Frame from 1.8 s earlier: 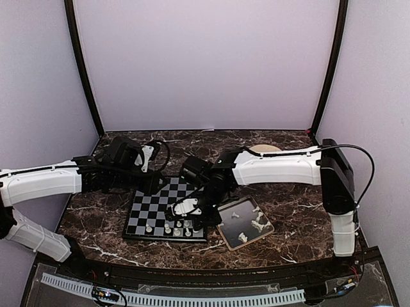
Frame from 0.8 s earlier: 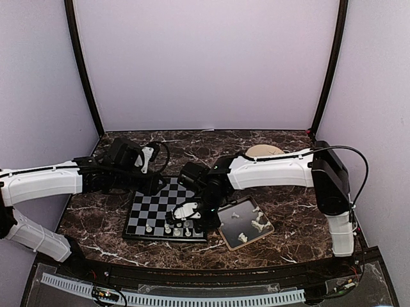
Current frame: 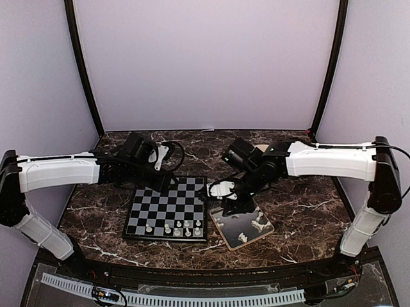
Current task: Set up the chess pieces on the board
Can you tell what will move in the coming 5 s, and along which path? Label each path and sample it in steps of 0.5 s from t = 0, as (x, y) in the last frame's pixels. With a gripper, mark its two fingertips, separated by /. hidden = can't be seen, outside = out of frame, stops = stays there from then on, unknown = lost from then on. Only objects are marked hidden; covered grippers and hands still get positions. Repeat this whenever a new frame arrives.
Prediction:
white chess bishop: (258, 225) (258, 225) (257, 225) (257, 225) (256, 224) (256, 220) (247, 210) (232, 197) (226, 193) stops
robot's left gripper: (168, 180)/(178, 184) (188, 182)/(196, 187) (198, 187)/(204, 192) (196, 189)/(203, 195) (194, 193)/(201, 199) (193, 195)/(200, 200) (200, 193)/(206, 198) (215, 193)/(219, 192) (219, 197)/(221, 194) (221, 197)/(223, 194) (223, 195)/(224, 193)
robot's right gripper: (224, 215)/(223, 208) (255, 217)/(255, 210) (261, 225)/(261, 217) (261, 229)/(262, 222) (260, 229)/(260, 223) (260, 225)/(261, 221) (253, 219)/(253, 215) (231, 198)/(232, 195) (230, 200)/(230, 197) stops

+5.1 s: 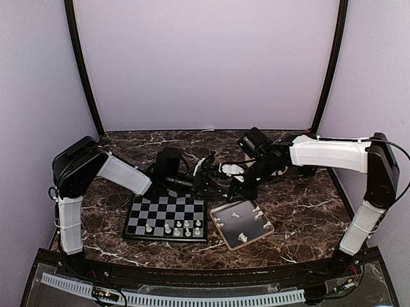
white chess bishop: (225, 196) (219, 194) (175, 193) (160, 211) (152, 228) (156, 229) stops
robot's left gripper: (223, 195)/(224, 193) (217, 191)/(218, 190) (172, 179)/(174, 180) (151, 213)/(154, 215) (151, 222)/(154, 224) (155, 224)/(158, 225) (155, 224)/(160, 227) (152, 216)/(161, 221) (174, 190)/(183, 195) (179, 196)/(187, 201) (175, 197)/(183, 202)
robot's right gripper: (227, 201)/(228, 198) (240, 196)/(241, 185) (255, 204)/(257, 195) (253, 205)/(254, 196) (251, 204)/(253, 196) (251, 204)/(253, 196) (252, 205)/(253, 196) (252, 206)/(253, 197) (246, 214)/(246, 206) (246, 226)/(244, 216) (248, 241)/(241, 230)

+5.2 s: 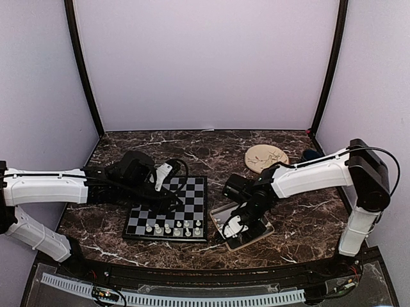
white chess knight: hidden hidden (238, 231) (238, 230) (237, 221) (231, 194) (224, 187) (220, 183) (220, 184) (220, 184) (211, 182)
robot's left gripper: (174, 199)/(182, 204) (174, 197)/(182, 202) (175, 198)/(183, 203) (176, 198)/(184, 203) (177, 198)/(185, 203) (187, 184)/(194, 184) (207, 191)/(210, 186) (214, 188)/(216, 184) (217, 186)/(218, 183) (217, 185)/(218, 184) (211, 185)/(212, 184)
robot's right gripper: (243, 243)/(235, 232) (232, 234)/(228, 224) (240, 237)/(235, 228) (242, 233)/(240, 226) (242, 229)/(241, 226) (233, 194)/(234, 191) (225, 185)/(226, 182) (223, 185)/(224, 182) (223, 187)/(224, 184) (222, 188)/(223, 184) (235, 188)/(237, 179)

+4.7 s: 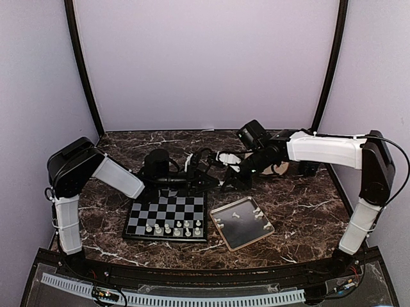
white chess knight: (220, 184) (206, 181) (165, 193) (145, 217) (139, 229) stops
robot's left gripper: (218, 184)/(218, 183) (202, 180)/(203, 180) (154, 192)/(156, 192) (136, 219)/(137, 219) (136, 227)/(138, 227) (138, 228)/(140, 228) (136, 227)/(141, 228) (132, 207)/(142, 209) (170, 185)/(177, 188) (181, 191)/(188, 195) (181, 194)/(187, 198)
robot's right gripper: (222, 191)/(223, 183) (239, 186)/(241, 177) (236, 191)/(237, 183) (235, 191)/(237, 183) (236, 191)/(237, 183) (236, 191)/(237, 184) (236, 191)/(237, 184) (241, 199)/(241, 192) (251, 208)/(252, 201) (253, 214)/(253, 207) (259, 215)/(258, 208)

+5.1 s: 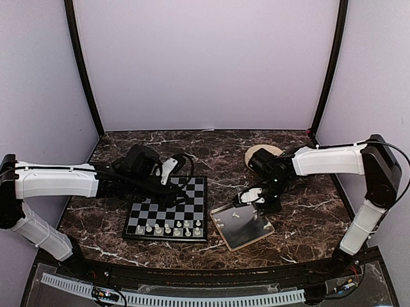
white chess pawn: (257, 216) hidden hidden hidden (205, 201) (200, 203) (195, 205) (195, 205) (195, 205) (198, 205) (202, 204)
robot's left gripper: (181, 194)/(187, 198) (180, 196)/(187, 200) (179, 197)/(186, 201) (177, 195)/(184, 199) (161, 178)/(170, 180) (156, 178)/(164, 181) (155, 180)/(164, 183) (156, 183)/(165, 186) (158, 186)/(167, 190) (160, 188)/(169, 192) (189, 186)/(197, 194)
robot's right gripper: (259, 216)/(258, 210) (259, 221)/(257, 215) (253, 220)/(252, 217) (228, 208)/(227, 206) (196, 199)/(196, 197) (189, 202)/(190, 200) (189, 203)/(189, 201) (189, 203)/(189, 201) (190, 202)/(191, 196) (195, 198)/(196, 191) (236, 187)/(239, 178)

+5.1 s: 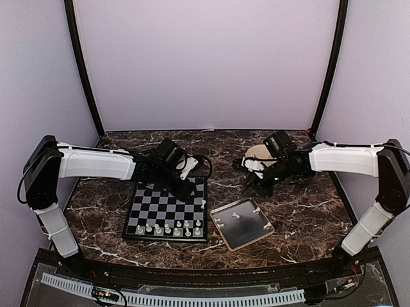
white chess pawn: (203, 204) (203, 204) (200, 205) (189, 210) (186, 217) stops
robot's left gripper: (188, 189)/(197, 195) (170, 188)/(181, 192) (155, 186)/(166, 189) (158, 191)/(168, 195) (178, 202)/(183, 209) (187, 214)/(190, 221) (186, 209)/(190, 216) (184, 206)/(187, 212) (186, 206)/(188, 213) (185, 208)/(188, 215) (185, 211)/(188, 217)
robot's right gripper: (242, 195)/(244, 187) (221, 191)/(221, 181) (208, 203)/(204, 194) (206, 208)/(202, 199) (229, 208)/(227, 198) (240, 211)/(239, 201) stops

